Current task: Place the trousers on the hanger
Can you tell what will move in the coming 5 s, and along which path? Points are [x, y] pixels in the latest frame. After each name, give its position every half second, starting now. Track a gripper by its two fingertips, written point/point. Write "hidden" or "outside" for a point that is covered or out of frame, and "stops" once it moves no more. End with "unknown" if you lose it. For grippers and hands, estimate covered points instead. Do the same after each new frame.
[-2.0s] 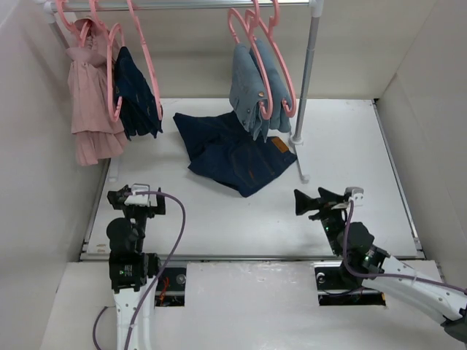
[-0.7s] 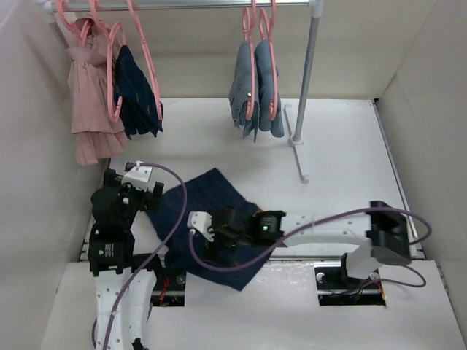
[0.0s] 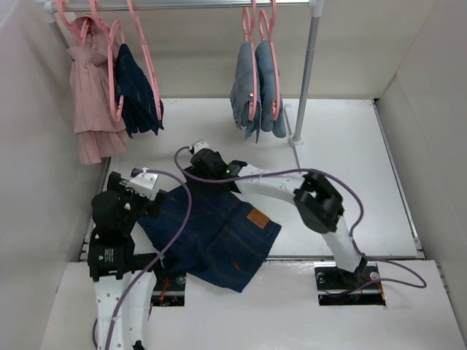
dark blue jeans: [209, 232] [210, 230] [224, 196] [262, 191] [276, 199] [267, 199] [245, 192] [259, 200] [259, 200] [259, 198] [261, 191]
empty pink hanger: [146, 57] [146, 57] [146, 57] [146, 57] [146, 57] [144, 58] [137, 61] [140, 59] stops
robot's left gripper: [127, 180]/[158, 193] [127, 191]/[155, 205] [137, 189]/[160, 209] [193, 162]/[202, 190] [209, 181]/[216, 195] [182, 140]/[183, 141] [174, 190]/[180, 217] [171, 177]/[186, 195] [164, 172]/[182, 185] [151, 181]/[171, 191] [155, 182]/[167, 202]
robot's right gripper: [195, 187]/[215, 176] [208, 178]/[208, 178] [243, 152]/[243, 152] [320, 143]/[320, 143] [347, 155]/[347, 155] [316, 133]/[316, 133] [306, 162]/[326, 159] [317, 188]/[338, 205] [342, 163]/[359, 182] [329, 174]/[342, 182] [346, 142]/[347, 142]

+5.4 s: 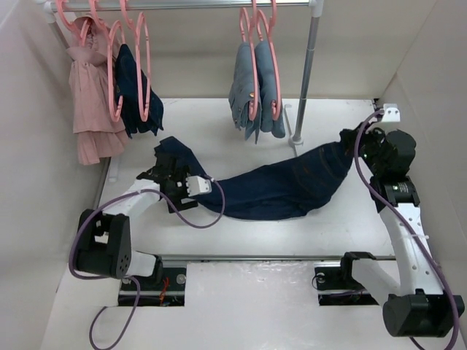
dark blue jeans: [263, 184] [262, 183] [250, 172] [246, 174] [243, 178] [241, 181] [241, 181] [241, 181] [240, 181] [267, 178] [284, 188]
robot's left gripper: [178, 182]/[182, 206] [183, 187]/[184, 189] [145, 160]/[146, 162] [143, 161]/[145, 163] [149, 174]/[150, 176] [157, 207]/[159, 210] [153, 209]/[161, 222] [154, 213]/[163, 227] [151, 211]/[164, 232] [155, 211]/[167, 236] [160, 208]/[163, 218]
robot's right gripper: [342, 131]/[342, 131] [345, 129]/[345, 129] [362, 106]/[363, 106] [352, 129]/[353, 130] [364, 143]/[376, 160] [351, 163]/[362, 186] [320, 170]/[335, 189] [324, 168]/[342, 187] [318, 185]/[319, 185] [370, 143]/[370, 143] [381, 147]/[381, 147]

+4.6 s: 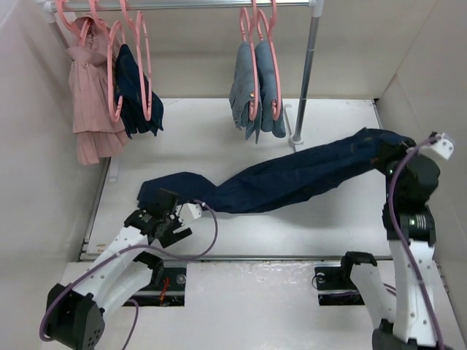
dark blue jeans: [275, 177] [285, 189] [284, 189] [283, 189] [282, 188] [279, 186] [276, 184] [274, 183] [272, 181] [259, 176] [269, 192]
empty pink hanger: [142, 59] [140, 60] [141, 59] [140, 60] [142, 59] [140, 61] [136, 66] [133, 67] [142, 58] [142, 58] [139, 60]
robot's left gripper: [157, 211]/[169, 236] [161, 212]/[162, 214] [161, 183]/[162, 185] [162, 194]/[164, 200] [162, 182]/[163, 183] [172, 145]/[173, 145] [166, 153]/[180, 165] [169, 190]/[176, 208] [158, 180]/[159, 182] [130, 190]/[131, 192] [134, 216]/[135, 219]
robot's right gripper: [382, 142]/[382, 142] [382, 147]/[382, 147] [380, 146]/[380, 146] [378, 147]/[378, 147] [380, 151]/[380, 151] [375, 152]/[375, 152] [369, 154]/[369, 154] [366, 152]/[366, 152] [366, 139]/[366, 139] [371, 147]/[371, 147] [385, 210]/[385, 210]

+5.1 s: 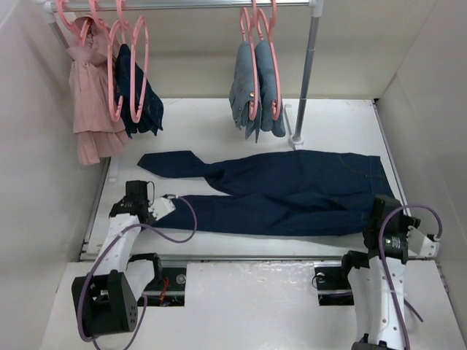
dark blue jeans: [274, 198] [274, 203] [274, 203] [274, 203] [274, 203] [274, 200] [274, 197] [276, 197] [276, 197] [270, 196] [266, 206]
robot's left gripper: [128, 223]/[132, 229] [122, 208]/[129, 221] [123, 217]/[131, 228] [142, 165]/[155, 180] [160, 165]/[170, 182] [165, 171]/[165, 172] [150, 145]/[151, 146] [141, 179]/[142, 181] [141, 157]/[142, 158] [138, 176]/[139, 178] [145, 222]/[147, 229]
robot's right gripper: [397, 214]/[394, 225] [418, 191]/[419, 208] [382, 190]/[383, 193] [372, 129]/[390, 146] [354, 151]/[373, 162] [364, 158]/[364, 158] [389, 142]/[389, 142] [391, 161]/[391, 161] [397, 131]/[397, 131] [405, 164]/[405, 164] [399, 198]/[399, 211]

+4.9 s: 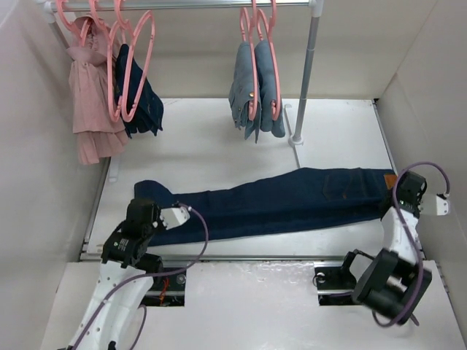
dark blue jeans: [266, 206] [266, 206] [266, 206] [266, 205] [268, 204] [268, 205] [270, 203] [271, 196] [271, 189] [270, 184] [272, 183]
robot's left gripper: [147, 217]/[148, 219] [138, 214]/[145, 236] [136, 210]/[145, 234] [143, 213]/[153, 237] [144, 208]/[145, 209] [141, 208]/[139, 228] [159, 204]/[154, 233] [185, 222]/[179, 244] [172, 184]/[172, 206] [168, 190]/[168, 192] [156, 139]/[157, 141]
robot's right gripper: [398, 199]/[398, 200] [410, 185]/[413, 211] [386, 204]/[391, 217] [389, 201]/[389, 201] [399, 188]/[399, 188] [403, 182]/[403, 182] [406, 176]/[406, 176] [410, 174]/[410, 174] [402, 164]/[402, 164] [404, 166]/[404, 166] [412, 157]/[412, 157]

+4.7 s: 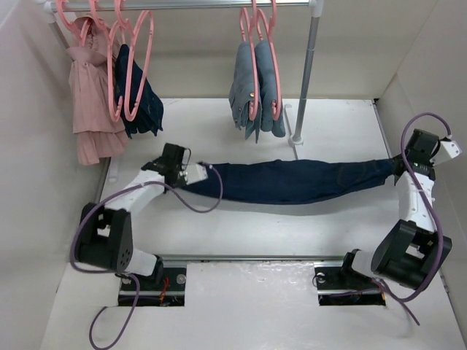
dark blue jeans: [275, 182] [270, 184] [271, 190] [277, 189] [279, 185] [257, 191] [231, 200] [219, 202] [213, 199] [210, 197] [209, 202]
robot's left gripper: [165, 180]/[165, 181] [156, 167]/[157, 169] [156, 212]/[156, 231] [149, 190]/[163, 202] [145, 189]/[160, 199] [148, 189]/[161, 198] [150, 208]/[163, 219] [137, 191]/[156, 198] [140, 210]/[155, 215] [123, 178]/[143, 181] [114, 180]/[137, 181]
robot's right gripper: [406, 164]/[406, 164] [412, 157]/[412, 157] [409, 160]/[409, 160] [375, 136]/[375, 136] [368, 124]/[368, 124] [294, 142]/[294, 142] [237, 154]/[237, 154] [208, 145]/[208, 145] [199, 135]/[199, 135] [177, 174]/[177, 174] [163, 190]/[163, 190]

